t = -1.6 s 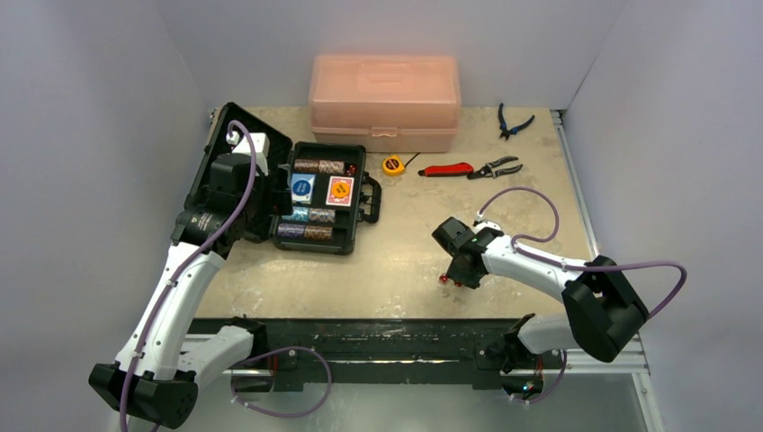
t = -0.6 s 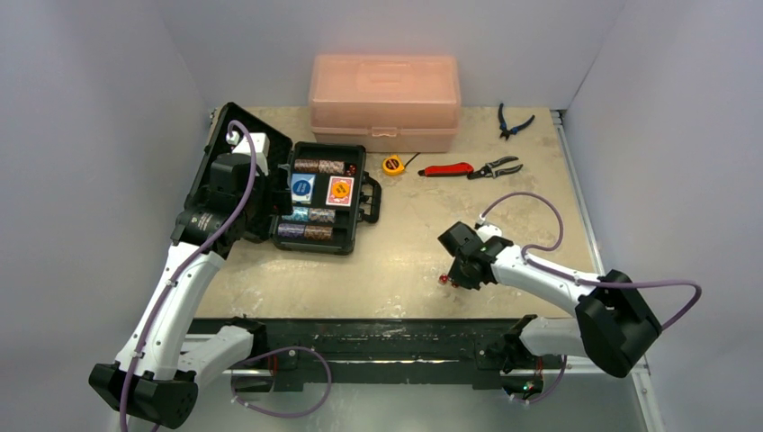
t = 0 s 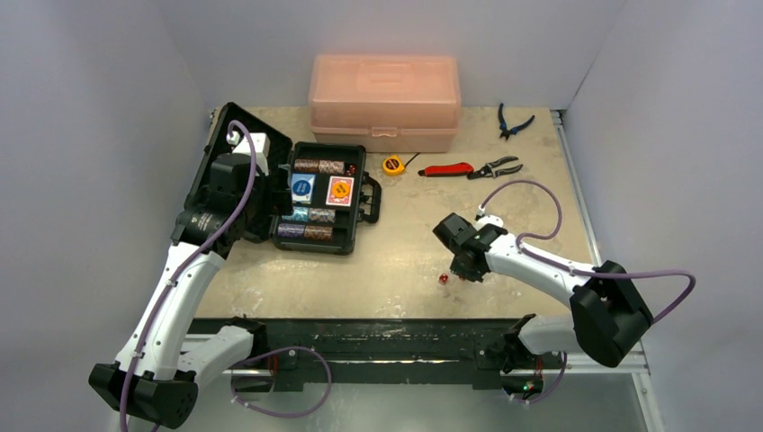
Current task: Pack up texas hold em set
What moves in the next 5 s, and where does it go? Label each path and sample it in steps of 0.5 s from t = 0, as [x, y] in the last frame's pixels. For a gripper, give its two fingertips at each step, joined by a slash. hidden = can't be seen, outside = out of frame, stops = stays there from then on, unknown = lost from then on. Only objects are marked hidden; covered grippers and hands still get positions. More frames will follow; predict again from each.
robot's right gripper: [465, 274]/[465, 274] [470, 258]/[471, 258] [466, 244]/[467, 244] [456, 230]/[457, 230] [437, 215]/[438, 216] [412, 205]/[413, 206] [370, 200]/[371, 200] [342, 209]/[343, 209] [341, 215]/[342, 215] [339, 217]/[340, 217] [338, 221]/[339, 221]

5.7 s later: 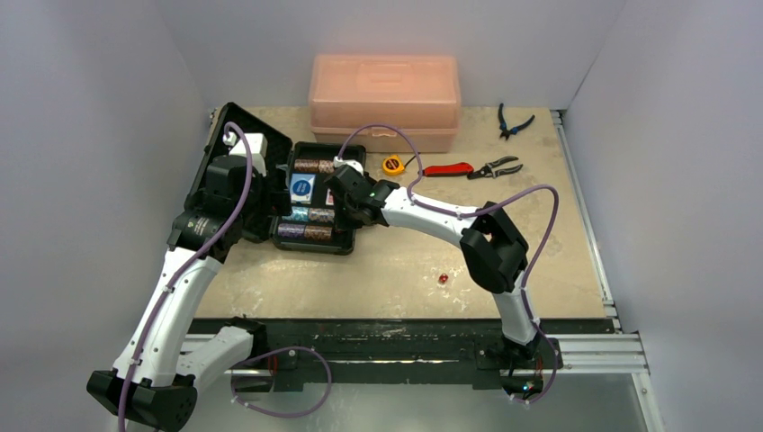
robot's right gripper: [338, 226]/[339, 226] [341, 231]/[342, 230] [341, 232]/[342, 232] [341, 233]/[343, 232] [339, 234]/[350, 233] [334, 234]/[363, 230] [342, 223]/[376, 220] [375, 233]/[410, 232] [418, 237]/[452, 242] [436, 259]/[462, 264] [437, 269]/[456, 273]

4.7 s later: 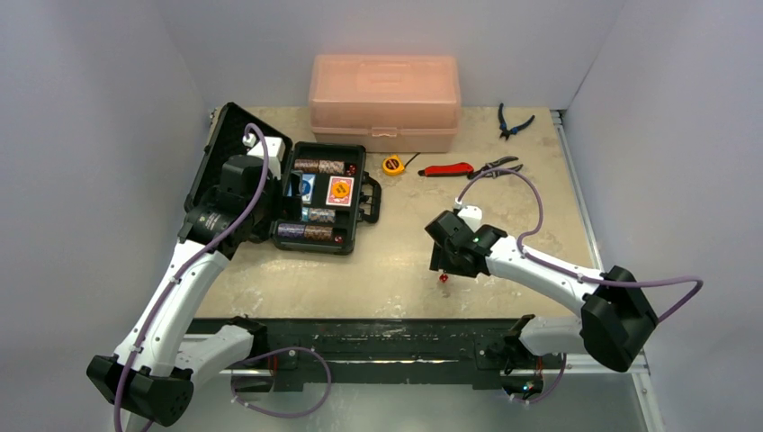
robot's right gripper: [437, 265]/[459, 269] [438, 270]/[454, 273] [439, 273]/[451, 276] [440, 274]/[450, 276] [441, 277]/[449, 278] [442, 277]/[447, 277] [441, 275]/[446, 276] [441, 274]/[446, 275] [436, 267]/[441, 267] [427, 254]/[432, 255] [411, 241]/[416, 241]

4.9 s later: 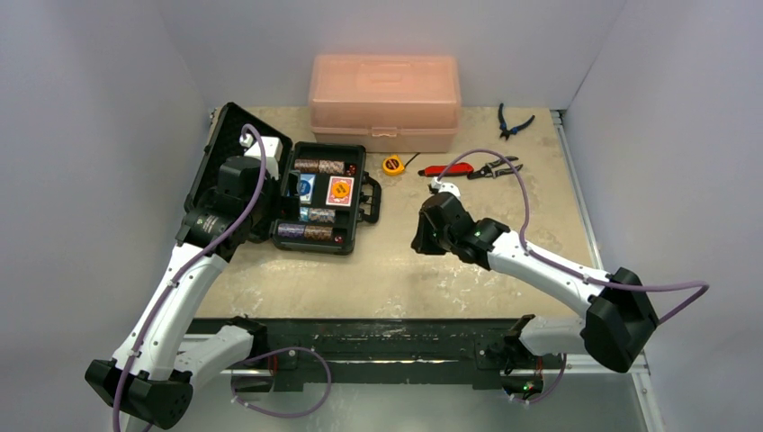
robot's right gripper: [414, 244]/[419, 244] [396, 236]/[401, 236] [375, 223]/[380, 223] [342, 217]/[347, 216] [334, 211]/[339, 211] [331, 211]/[336, 210] [329, 209]/[334, 208] [334, 211]/[339, 211] [337, 216]/[342, 216] [339, 215]/[344, 215] [335, 215]/[353, 214]

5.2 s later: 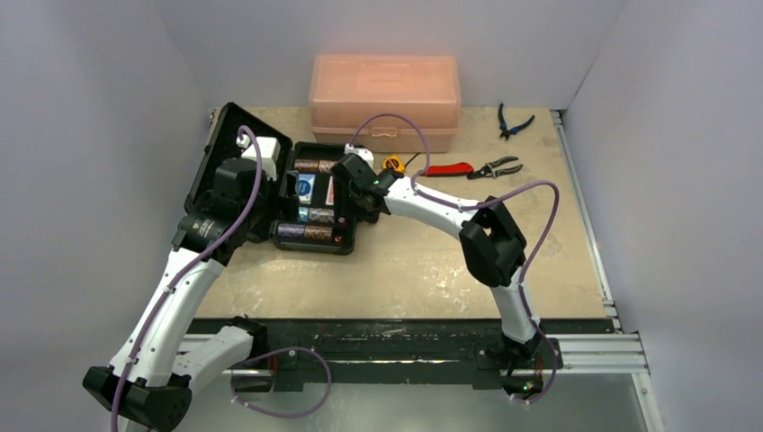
black poker set case: [283, 184] [283, 184] [283, 184] [283, 184] [283, 184] [283, 184] [283, 184] [283, 184] [285, 187] [292, 201] [298, 213]
red die: [337, 239] [337, 239] [337, 239] [337, 239] [337, 239] [337, 239] [337, 239] [337, 239] [341, 241] [355, 250] [365, 261]
red die: [341, 220] [341, 220] [341, 220] [341, 220] [341, 220] [341, 220] [341, 220] [341, 220] [344, 222] [355, 231] [364, 241]
robot's left gripper: [262, 198]/[298, 201] [262, 198]/[298, 201] [262, 198]/[298, 201] [262, 198]/[298, 201] [261, 198]/[297, 201] [215, 183]/[256, 178] [177, 183]/[214, 168] [193, 186]/[222, 173] [203, 180]/[217, 174] [216, 193]/[220, 193] [221, 222]/[228, 221]
robot's right gripper: [339, 211]/[359, 211] [367, 195]/[390, 198] [369, 207]/[389, 209] [370, 208]/[386, 210] [372, 210]/[380, 211] [372, 210]/[380, 211] [371, 211]/[379, 212] [370, 212]/[378, 213] [370, 212]/[378, 213] [381, 213]/[388, 214] [388, 231]/[395, 230]

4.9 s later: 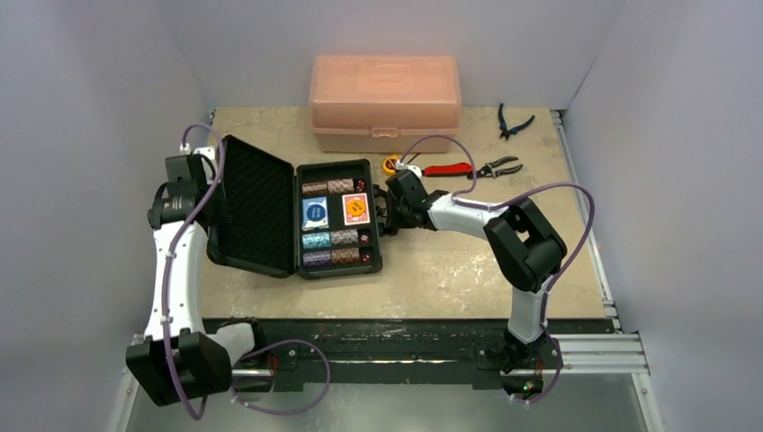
black poker set case: [298, 211] [299, 217] [303, 217] [306, 218] [324, 219] [333, 219] [336, 219] stops
red die: [365, 257] [366, 273] [365, 278] [366, 281] [387, 278] [397, 276] [401, 276] stops
red die: [364, 237] [366, 253] [367, 258] [369, 261] [388, 257] [397, 256] [401, 255] stops
robot's left gripper: [220, 218]/[227, 217] [223, 219]/[230, 218] [227, 213]/[236, 212] [232, 209]/[242, 208] [247, 216]/[257, 215] [257, 218]/[266, 216] [269, 214]/[280, 211] [291, 182]/[305, 179] [267, 181]/[283, 176] [236, 206]/[245, 200] [259, 212]/[264, 209]
robot's right gripper: [386, 225]/[394, 225] [390, 241]/[397, 241] [391, 247]/[405, 247] [393, 252]/[413, 248] [375, 243]/[389, 240] [367, 238]/[378, 236] [368, 237]/[379, 234] [368, 234]/[379, 232] [369, 231]/[380, 229] [395, 227]/[406, 226] [433, 238]/[442, 238]

